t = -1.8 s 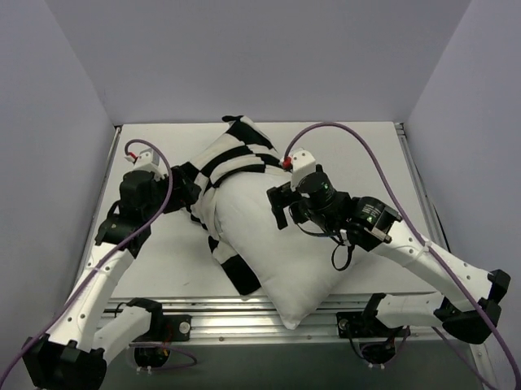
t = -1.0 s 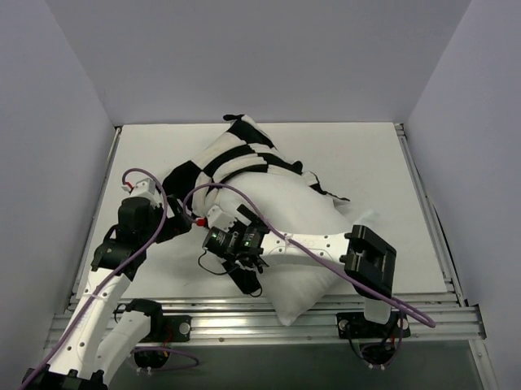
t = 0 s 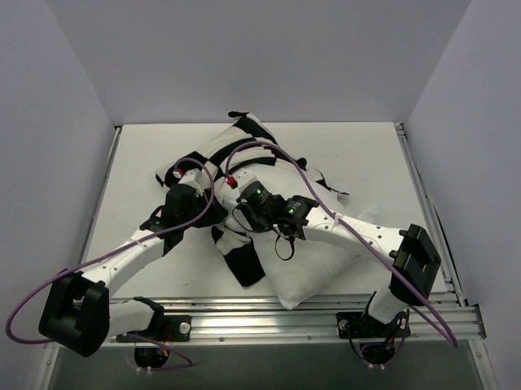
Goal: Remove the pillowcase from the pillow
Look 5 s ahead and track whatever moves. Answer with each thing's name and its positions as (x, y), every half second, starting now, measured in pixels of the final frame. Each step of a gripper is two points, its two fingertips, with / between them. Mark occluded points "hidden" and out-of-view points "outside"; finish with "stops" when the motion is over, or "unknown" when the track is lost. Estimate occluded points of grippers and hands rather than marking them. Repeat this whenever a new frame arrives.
white pillow: (278, 217) (278, 233) (248, 241) (234, 243) (234, 243) (234, 243) (232, 244) (230, 244) (235, 262) (240, 266) (251, 265)
black-and-white checkered pillowcase: (240, 178) (236, 189) (242, 182) (246, 177) (247, 177) (249, 177) (250, 176) (250, 174) (261, 179) (282, 177) (306, 173)
robot's left gripper: (214, 214)/(226, 211) (207, 195)/(207, 195) (180, 190)/(183, 188) (170, 183)/(194, 172) (240, 207)/(266, 212) (249, 218)/(249, 218) (247, 216)/(247, 216) (246, 214)/(246, 214) (239, 229)/(239, 229) (234, 243)/(234, 243) (229, 256)/(229, 256)
robot's right gripper: (249, 219)/(251, 217) (276, 210)/(279, 209) (304, 223)/(306, 220) (281, 228)/(305, 219) (286, 204)/(311, 201) (272, 209)/(294, 205) (266, 211)/(285, 204) (268, 209)/(272, 207) (290, 169)/(292, 169) (314, 155)/(316, 155) (337, 152)/(340, 153)

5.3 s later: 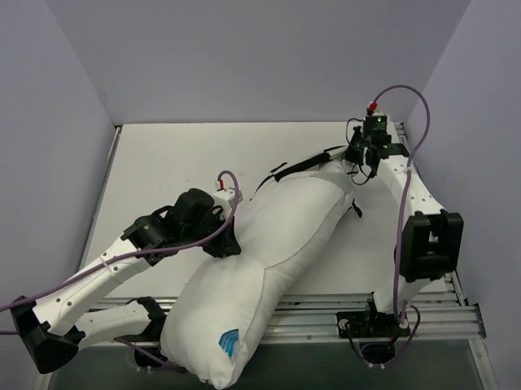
white pillow: (258, 265) (258, 256) (247, 228) (235, 220) (226, 224) (226, 223) (225, 223) (196, 210) (169, 204) (159, 203) (170, 202)
black-and-white checkered pillowcase: (320, 171) (330, 180) (333, 190) (323, 190) (310, 185) (307, 183) (304, 183) (304, 196) (331, 184) (360, 174) (345, 199)
robot's left gripper: (239, 250)/(239, 250) (256, 231)/(256, 231) (230, 183)/(238, 187) (275, 200)/(289, 225) (290, 216)/(290, 216) (291, 215)/(291, 215) (291, 215)/(291, 215) (242, 207)/(242, 207) (191, 194)/(191, 194) (210, 172)/(210, 172) (204, 164)/(226, 166)
robot's right gripper: (346, 155)/(348, 156) (357, 173)/(359, 174) (343, 188)/(345, 188) (331, 201)/(333, 202) (326, 205)/(329, 205) (310, 205)/(326, 206) (318, 208)/(324, 208) (333, 207)/(335, 208) (360, 147)/(363, 148) (351, 120)/(354, 121) (294, 236)/(310, 235)

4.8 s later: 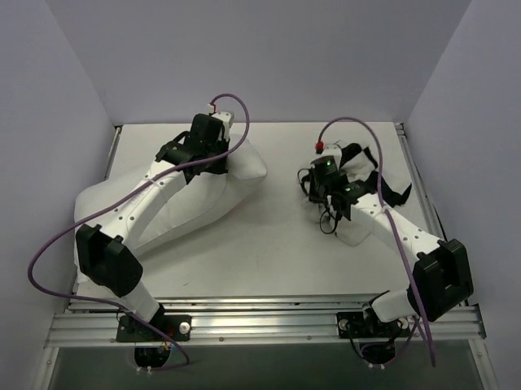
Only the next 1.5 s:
white pillow: (166, 202) (175, 203) stops
black-and-white checkered pillowcase: (354, 191) (335, 209) stops
robot's left gripper: (223, 165)/(224, 165) (172, 164)/(203, 165) (112, 184)/(148, 181) (41, 226)/(80, 214)
robot's right gripper: (312, 191)/(315, 191) (293, 213)/(322, 213) (349, 166)/(389, 174) (427, 187)/(467, 203)

